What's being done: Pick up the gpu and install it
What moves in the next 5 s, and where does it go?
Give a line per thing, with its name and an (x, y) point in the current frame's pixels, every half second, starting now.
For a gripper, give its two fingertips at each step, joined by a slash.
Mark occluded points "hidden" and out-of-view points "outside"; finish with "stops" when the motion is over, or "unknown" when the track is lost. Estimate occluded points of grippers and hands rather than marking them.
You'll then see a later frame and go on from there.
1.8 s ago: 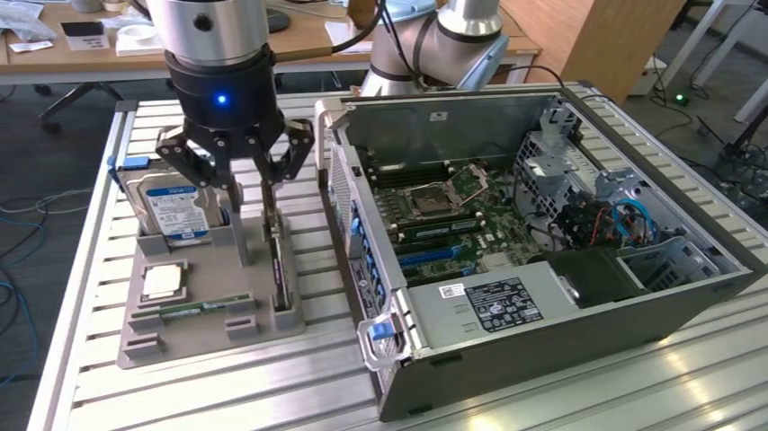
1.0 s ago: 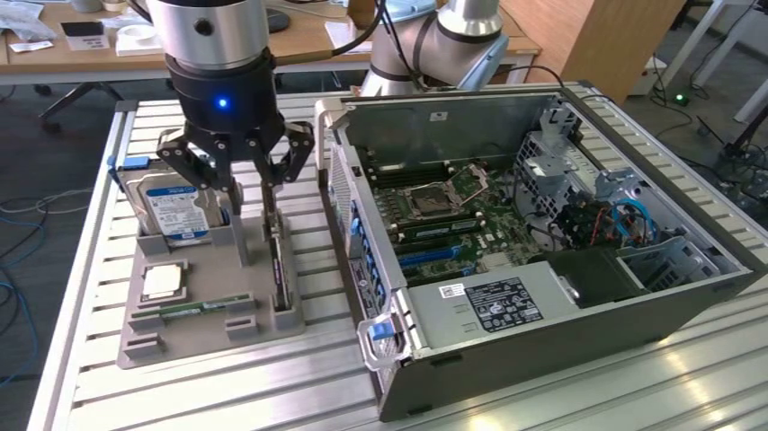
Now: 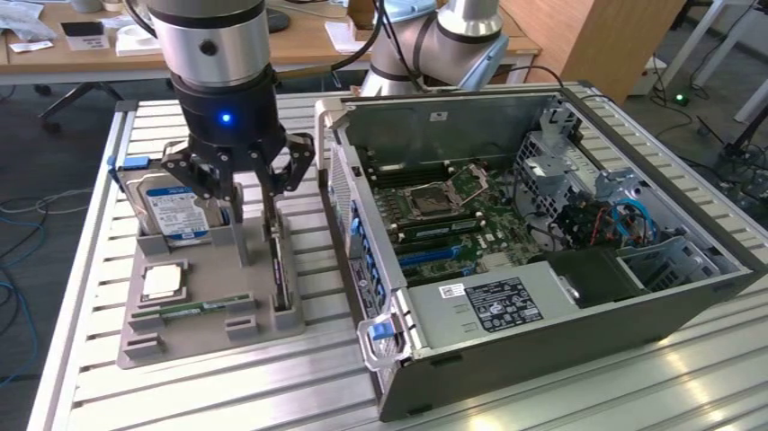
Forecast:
gripper: (271, 215)/(240, 218) (271, 215)/(240, 218) (271, 216)/(241, 219) (272, 217)/(242, 220) (272, 217)/(242, 220) (272, 222)/(243, 225) (273, 228)/(244, 230) (274, 232)/(245, 235) (283, 239)/(255, 242) (286, 243)/(259, 246) (288, 247)/(261, 250)

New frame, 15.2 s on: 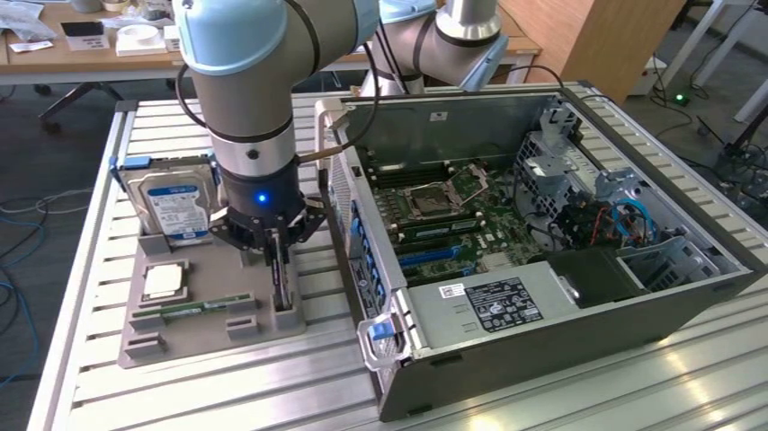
black graphics card: (277, 263) (277, 263) (277, 263) (277, 263) (277, 260) (276, 254) (275, 248) (274, 240) (273, 229) (271, 218) (270, 208)
gripper: (283, 260)/(271, 261) (283, 260)/(270, 261) (283, 260)/(270, 261) (283, 260)/(270, 261) (283, 259)/(270, 261) (282, 254)/(270, 256) (282, 248)/(268, 249) (281, 238)/(267, 240) (280, 227)/(266, 229) (279, 215)/(264, 217) (278, 203)/(263, 205)

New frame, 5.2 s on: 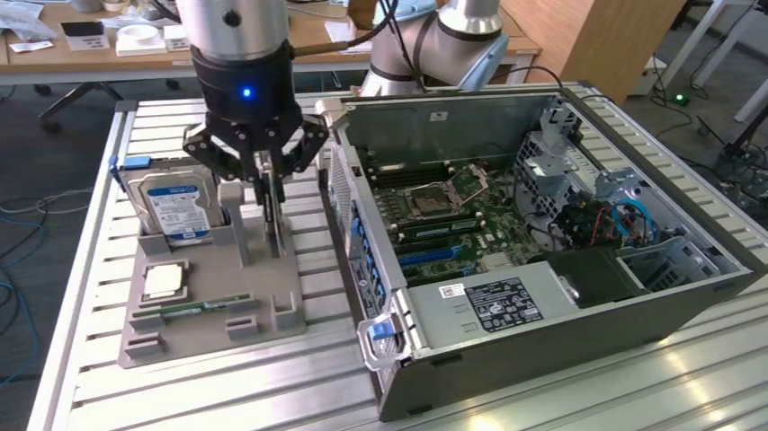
black graphics card: (270, 202) (269, 188) (267, 174) (267, 165) (266, 159) (266, 155) (266, 151) (269, 149) (273, 148) (277, 148) (281, 147)
gripper: (277, 199)/(263, 200) (277, 186)/(261, 188) (276, 173)/(260, 175) (276, 162)/(260, 164) (276, 156)/(259, 157) (275, 149)/(258, 151) (275, 148)/(258, 150) (276, 148)/(259, 149) (279, 147)/(262, 149) (283, 147)/(267, 149) (290, 146)/(273, 148)

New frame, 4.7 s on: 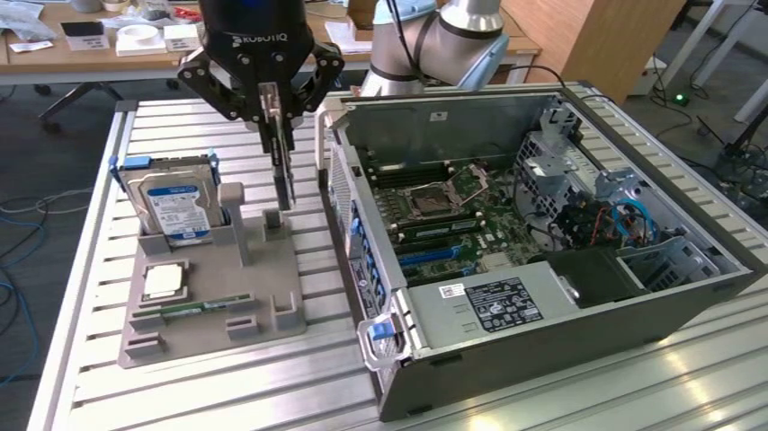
black graphics card: (278, 147) (282, 146) (286, 146) (290, 145) (294, 144) (298, 143) (302, 142) (305, 141) (314, 140) (324, 138) (335, 136)
gripper: (286, 147)/(269, 148) (292, 146)/(275, 148) (296, 145)/(279, 147) (299, 145)/(282, 146) (301, 144)/(285, 145) (303, 143)/(286, 145) (305, 142)/(289, 144) (310, 141)/(294, 143) (317, 140)/(301, 141) (325, 138)/(310, 140) (338, 136)/(323, 137)

